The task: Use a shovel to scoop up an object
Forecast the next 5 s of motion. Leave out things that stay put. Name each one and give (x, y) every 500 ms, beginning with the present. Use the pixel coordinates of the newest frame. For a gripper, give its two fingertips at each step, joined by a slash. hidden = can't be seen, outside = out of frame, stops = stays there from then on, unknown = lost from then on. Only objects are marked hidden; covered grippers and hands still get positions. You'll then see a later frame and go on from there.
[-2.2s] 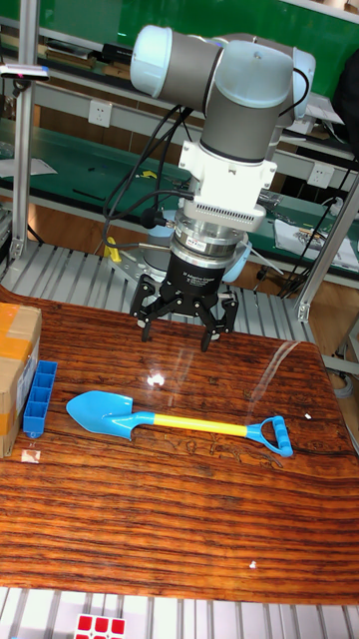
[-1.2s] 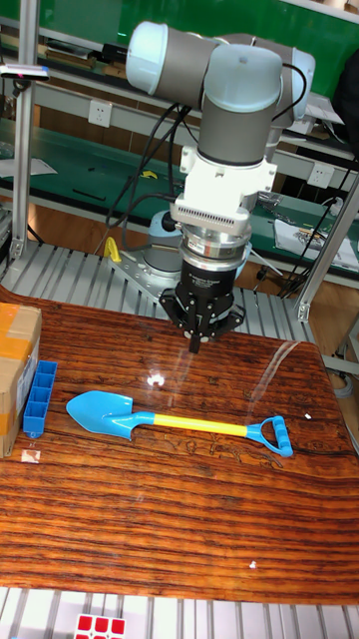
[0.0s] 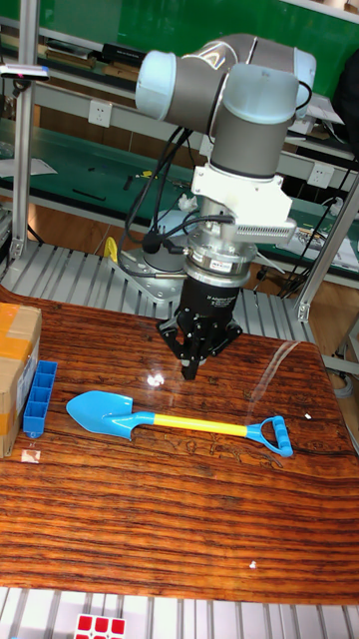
black two-finger gripper: (187, 379)/(192, 378) (182, 374)/(187, 373) (175, 373)/(183, 368) (176, 380)/(193, 364) (195, 388)/(205, 369) (213, 395)/(216, 375) (225, 400)/(223, 379) (227, 402)/(226, 381) (228, 403)/(227, 383) (225, 403)/(224, 385) (222, 403)/(221, 387)

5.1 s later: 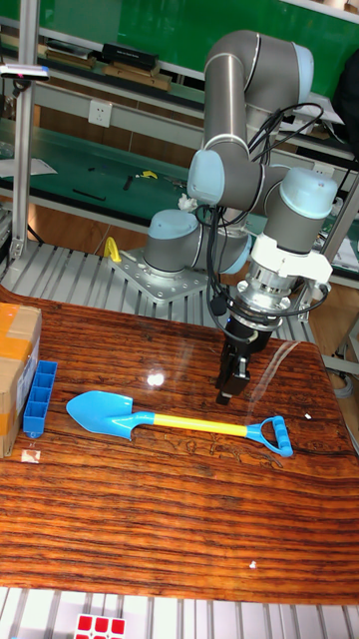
black two-finger gripper: (222, 403)/(220, 387) (221, 403)/(220, 388) (221, 403)/(221, 389) (222, 404)/(221, 389) (223, 403)/(223, 389) (226, 402)/(226, 384) (229, 400)/(229, 380) (234, 408)/(234, 386) (240, 419)/(239, 395) (238, 427)/(237, 402) (232, 433)/(232, 409)

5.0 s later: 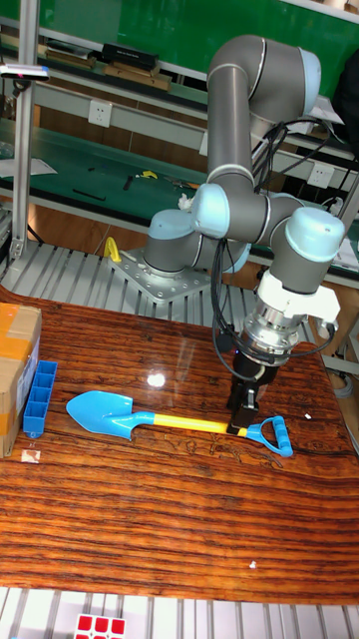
blue and yellow toy shovel: (177, 422) (177, 421) (177, 421) (177, 420) (177, 420) (177, 420) (177, 419) (178, 415) (179, 412) (186, 411) (193, 408)
black two-finger gripper: (232, 433)/(232, 409) (224, 433)/(225, 408) (216, 432)/(218, 407) (210, 432)/(212, 407) (203, 432)/(206, 407) (197, 431)/(199, 407) (192, 431)/(194, 407) (190, 428)/(193, 411) (189, 424)/(193, 414) (195, 423)/(199, 412) (202, 420)/(205, 409)

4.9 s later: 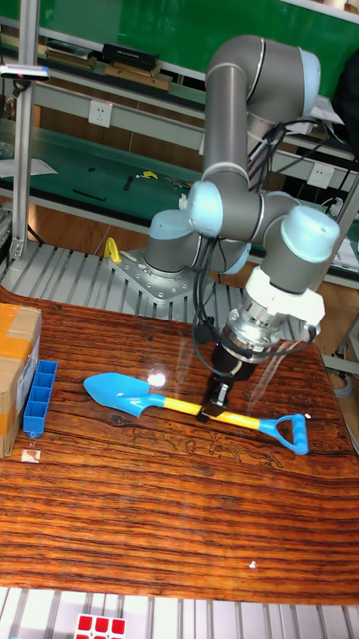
blue and yellow toy shovel: (193, 410) (195, 403) (196, 396) (196, 391) (193, 391) (187, 395) (184, 397) (181, 398) (181, 398) (183, 397) (185, 397)
black two-finger gripper: (202, 422)/(205, 411) (204, 414)/(206, 403) (206, 406)/(207, 396) (204, 401)/(205, 391) (202, 400)/(202, 390) (196, 404)/(196, 394) (193, 406)/(193, 396) stops

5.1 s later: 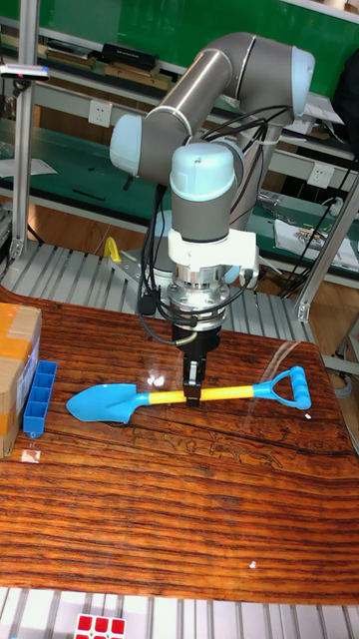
blue and yellow toy shovel: (186, 396) (185, 397) (179, 397) (169, 397) (160, 397) stops
blue building block: (40, 399) (40, 399) (40, 399) (39, 399) (39, 399) (44, 396) (49, 392) (53, 389) (53, 385) (53, 383) (54, 380)
black two-finger gripper: (192, 406)/(193, 396) (192, 407)/(193, 397) (186, 407)/(187, 397) (177, 406)/(177, 396) (168, 405)/(167, 395) (165, 407)/(166, 397) (163, 408)/(164, 398) stops

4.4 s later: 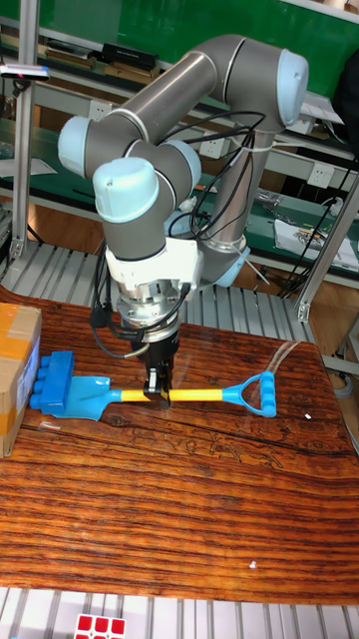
blue and yellow toy shovel: (158, 395) (158, 396) (157, 398) (157, 398) (159, 396) (159, 396) (157, 397) (155, 398) (156, 398) (159, 398) (160, 407)
blue building block: (53, 383) (54, 381) (54, 379) (54, 376) (55, 372) (55, 367) (56, 363) (56, 359) (61, 353) (66, 348) (84, 345)
black two-finger gripper: (163, 407)/(165, 398) (162, 408)/(165, 399) (161, 410)/(164, 400) (162, 410)/(164, 401) (164, 409)/(168, 400) (165, 409)/(168, 400) (161, 411)/(165, 401) (157, 413)/(161, 403) (156, 413)/(161, 403) (158, 413)/(163, 403) (155, 418)/(163, 410)

